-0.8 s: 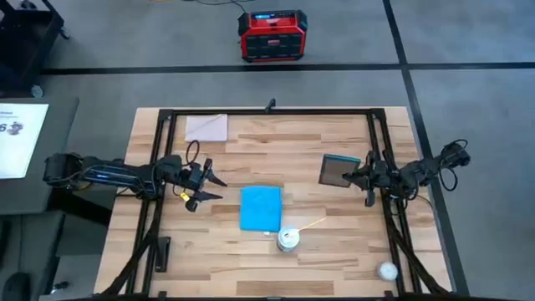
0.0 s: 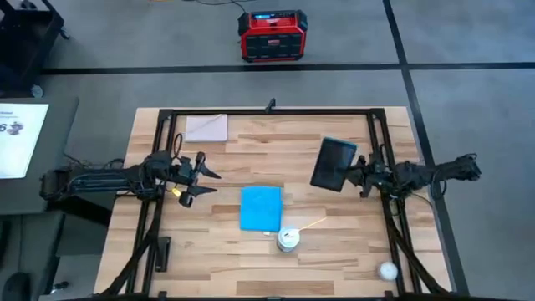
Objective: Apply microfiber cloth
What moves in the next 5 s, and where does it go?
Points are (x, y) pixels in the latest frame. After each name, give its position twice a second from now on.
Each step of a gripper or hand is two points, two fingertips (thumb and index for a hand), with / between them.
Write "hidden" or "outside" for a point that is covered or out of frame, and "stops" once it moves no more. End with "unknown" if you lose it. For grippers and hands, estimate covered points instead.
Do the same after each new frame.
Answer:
dark smartphone: (334, 165) (324, 176) (323, 175) (324, 179) (319, 180) (312, 181) stops
left gripper: (222, 178)/(217, 190) (221, 176)/(217, 188) (220, 176)/(217, 188) (220, 176)/(217, 188) (218, 176)/(214, 188) (213, 175)/(209, 188) (209, 174)/(206, 187) (209, 175)/(205, 187) (210, 170)/(207, 183) (207, 166)/(205, 179) (207, 179)/(203, 191)
right gripper: (337, 171)/(339, 174) (328, 179)/(329, 181) (326, 178)/(328, 181) (327, 181)/(329, 184) (326, 177)/(326, 183) (327, 171)/(323, 176) (327, 169)/(326, 172) (335, 180)/(335, 181) stops

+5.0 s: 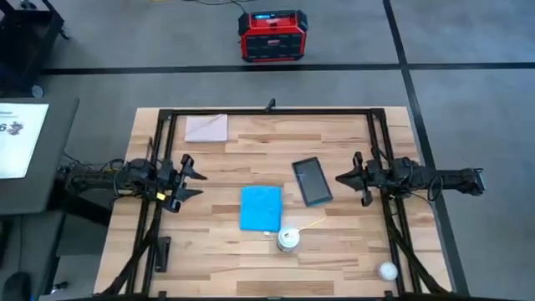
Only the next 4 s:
human hand: outside outside outside (19, 292)/(2, 288) (23, 288)/(5, 278) stops

